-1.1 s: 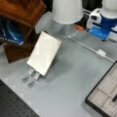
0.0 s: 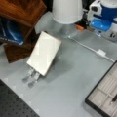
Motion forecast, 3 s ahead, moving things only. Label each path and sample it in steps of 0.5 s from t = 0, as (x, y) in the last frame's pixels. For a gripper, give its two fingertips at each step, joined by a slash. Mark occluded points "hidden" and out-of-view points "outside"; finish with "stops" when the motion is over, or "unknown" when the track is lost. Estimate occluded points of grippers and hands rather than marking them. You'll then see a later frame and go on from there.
gripper: (103, 33)/(110, 36) (99, 30)/(115, 35) (97, 27)/(112, 34) (93, 26)/(109, 33) (90, 27)/(106, 34) (84, 27)/(100, 35) (82, 28)/(98, 35)

